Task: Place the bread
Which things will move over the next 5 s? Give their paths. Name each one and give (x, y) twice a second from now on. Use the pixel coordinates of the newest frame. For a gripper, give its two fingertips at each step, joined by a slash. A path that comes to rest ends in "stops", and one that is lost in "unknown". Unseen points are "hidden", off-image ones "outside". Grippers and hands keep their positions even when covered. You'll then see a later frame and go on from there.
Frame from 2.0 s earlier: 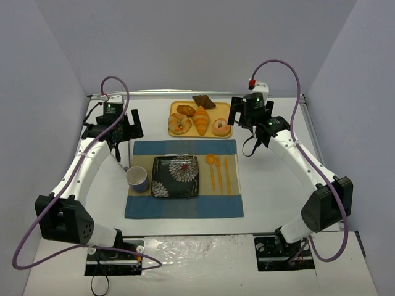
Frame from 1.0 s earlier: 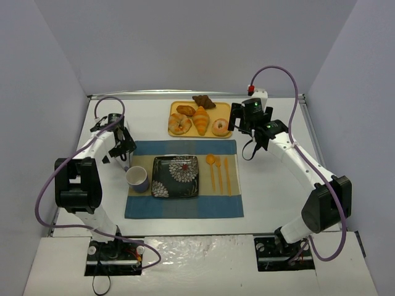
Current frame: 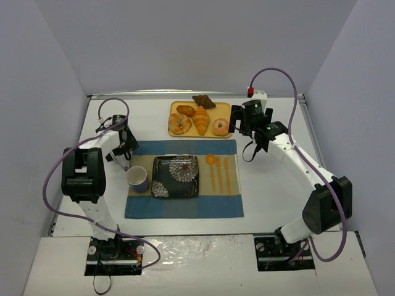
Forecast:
metal tongs: (120, 144) (117, 144) (115, 145) (115, 146) (118, 132) (129, 123) (147, 120) (166, 120) (173, 124) (175, 127) (174, 130)
left gripper: (101, 133)/(128, 128) (102, 128)/(122, 122) (104, 131)/(117, 126) (106, 132)/(117, 128) (109, 116)/(120, 113) (122, 104)/(134, 101) (142, 101)/(154, 99) (162, 98)/(174, 98) (167, 104)/(179, 105) (170, 108)/(181, 109) (171, 111)/(180, 111)
right gripper: (235, 105)/(270, 109) (235, 108)/(269, 111) (235, 108)/(268, 111) (235, 109)/(269, 112) (235, 109)/(270, 113) (235, 110)/(270, 114) (236, 111)/(270, 115) (236, 112)/(271, 115) (236, 113)/(272, 116) stops

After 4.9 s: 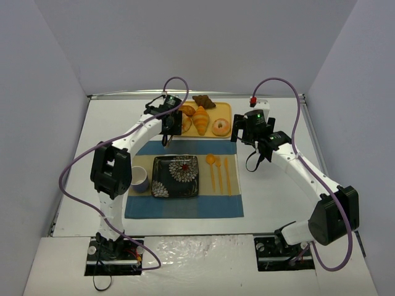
metal tongs: (174, 129) (173, 130) (172, 130) (170, 123) (168, 143) (166, 167) (170, 178) (175, 178) (188, 160) (194, 135) (199, 121)
round golden bread: (180, 123) (180, 123) (179, 124) (180, 118) (183, 136) (184, 157) (185, 168) stops
left gripper: (171, 110)/(181, 111) (170, 111)/(178, 112) (170, 111)/(177, 112) (167, 104)/(174, 105) (168, 122)/(176, 124) (170, 146)/(176, 149) (174, 156)/(182, 159) (178, 155)/(189, 159) (192, 138)/(203, 142) (195, 114)/(206, 116) (197, 103)/(209, 105)

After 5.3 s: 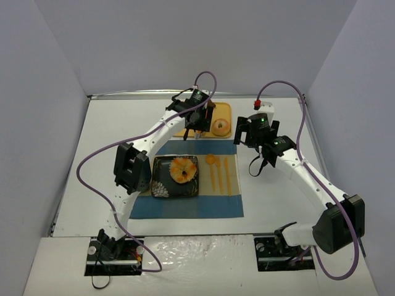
metal tongs: (201, 122) (198, 121) (196, 123) (188, 120) (172, 133) (156, 160) (158, 171) (162, 176) (164, 176) (165, 174) (164, 169)
striped orange croissant: (201, 120) (200, 120) (199, 120) (194, 116) hidden (162, 143) hidden hidden hidden hidden (162, 168)
left gripper: (200, 105)/(212, 107) (197, 103)/(205, 105) (196, 105)/(203, 106) (189, 101)/(196, 102) (174, 111)/(182, 113) (160, 137)/(167, 139) (160, 150)/(168, 152) (164, 156)/(171, 158) (163, 156)/(173, 158) (163, 153)/(175, 156) (163, 147)/(176, 150)

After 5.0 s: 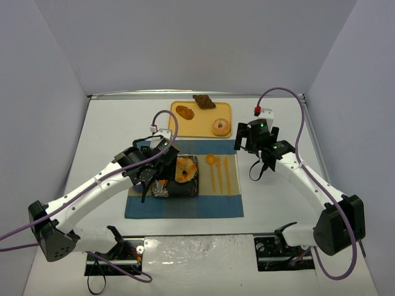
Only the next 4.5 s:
metal tongs: (164, 170) (159, 151) (137, 120) (127, 118) (123, 119) (122, 122) (119, 131) (121, 142) stops
left gripper: (163, 149)/(176, 151) (157, 130)/(169, 131) (131, 103)/(144, 102) (120, 102)/(132, 99) (115, 106)/(127, 103) (114, 109)/(127, 106) (109, 117)/(121, 113) (107, 129)/(123, 123) (96, 125)/(123, 116) (92, 107)/(127, 100)

